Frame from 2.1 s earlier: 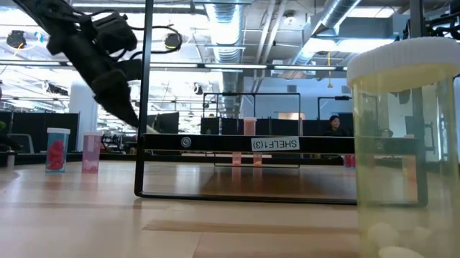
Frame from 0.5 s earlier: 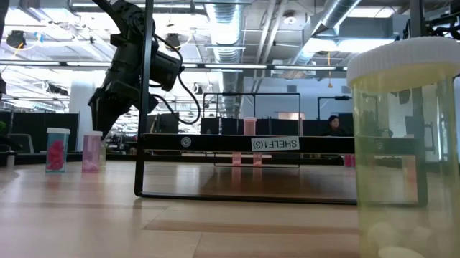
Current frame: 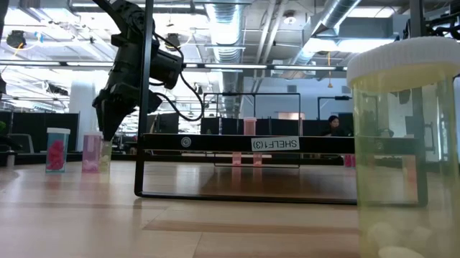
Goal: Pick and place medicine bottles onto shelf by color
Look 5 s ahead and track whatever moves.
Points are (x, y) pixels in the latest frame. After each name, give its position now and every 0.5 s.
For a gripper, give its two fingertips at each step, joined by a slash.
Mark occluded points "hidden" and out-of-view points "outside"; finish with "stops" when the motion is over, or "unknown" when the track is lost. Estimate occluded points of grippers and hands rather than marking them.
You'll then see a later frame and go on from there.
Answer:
small yellow medicine bottle: (104, 153) (105, 153) (106, 153) (106, 153) (107, 152) (112, 146) (123, 137) (166, 112) (204, 113) (220, 126) (220, 129)
robot's left gripper: (105, 141)/(108, 141) (108, 131)/(113, 131) (102, 130)/(110, 130) (108, 132)/(118, 133) (104, 141)/(114, 143) (106, 144)/(111, 145) (121, 127)/(127, 127) (168, 95)/(173, 93) (211, 102)/(211, 100) (220, 123)/(217, 124) (224, 123)/(220, 124)

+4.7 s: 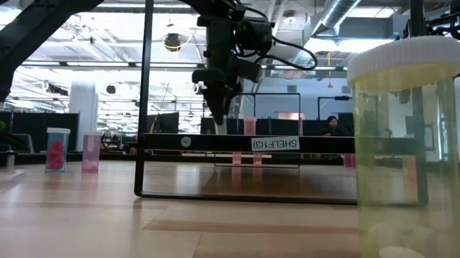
robot's left gripper: (223, 124)/(220, 124) (223, 123)/(220, 124) (219, 124)/(214, 125) (223, 124)/(219, 125) (223, 124)/(219, 125) (228, 124)/(222, 125) (232, 100)/(229, 99) (200, 68)/(201, 59) (117, 94)/(123, 90) (97, 113)/(108, 113) (87, 138)/(99, 139)

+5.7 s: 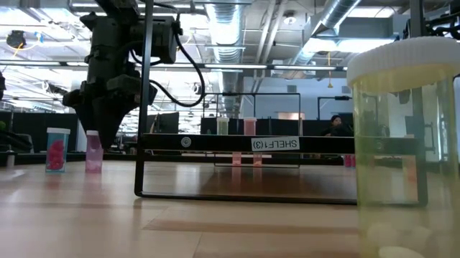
pink medicine bottle: (95, 152) (95, 152) (94, 152) (125, 141) (163, 128) (201, 114) (213, 118) (219, 126) (222, 130) stops
robot's left gripper: (97, 149)/(106, 149) (95, 149)/(104, 149) (95, 149)/(104, 149) (115, 141)/(122, 140) (160, 108)/(166, 105) (204, 108)/(209, 106) (219, 118)/(224, 116) (219, 122)/(225, 121) (221, 128)/(226, 128) (223, 129)/(230, 128) (229, 108)/(239, 105)

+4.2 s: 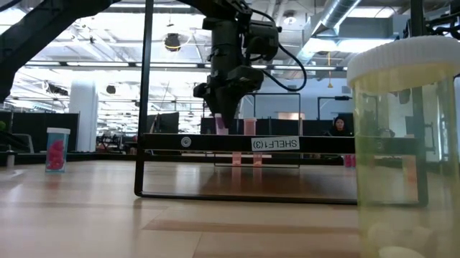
robot's left gripper: (221, 128)/(227, 128) (223, 128)/(232, 127) (229, 88)/(238, 86) (235, 79)/(244, 77) (229, 110)/(240, 107) (225, 131)/(237, 128) (232, 132)/(246, 128) (230, 133)/(244, 129) (230, 139)/(244, 136) (230, 145)/(244, 142) (229, 153)/(243, 150)

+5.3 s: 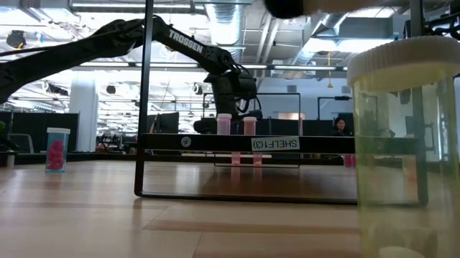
salmon-red medicine bottle: (236, 155) (235, 154) (234, 154) (225, 154) (214, 149) (207, 126) (200, 97) (209, 82) (223, 69) (234, 69) (243, 94)
robot's left gripper: (229, 153)/(243, 150) (228, 153)/(242, 151) (231, 152)/(237, 151) (223, 152)/(231, 151) (210, 148)/(216, 147) (203, 124)/(210, 124) (194, 94)/(201, 93) (207, 83)/(213, 82) (220, 69)/(228, 67) (233, 61)/(242, 59) (237, 96)/(247, 96)

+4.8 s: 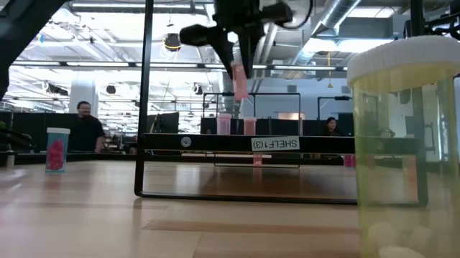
salmon-red medicine bottle: (239, 81) (247, 113) (249, 130) stops
robot's left gripper: (235, 81)/(245, 79) (244, 111)/(253, 111) (246, 128)/(255, 128) (245, 129)/(254, 129) (243, 131)/(256, 132) (242, 115)/(260, 113) (221, 76)/(238, 73) (108, 70)/(128, 73) (47, 120)/(78, 121) (39, 142)/(86, 141) (35, 147)/(79, 146)

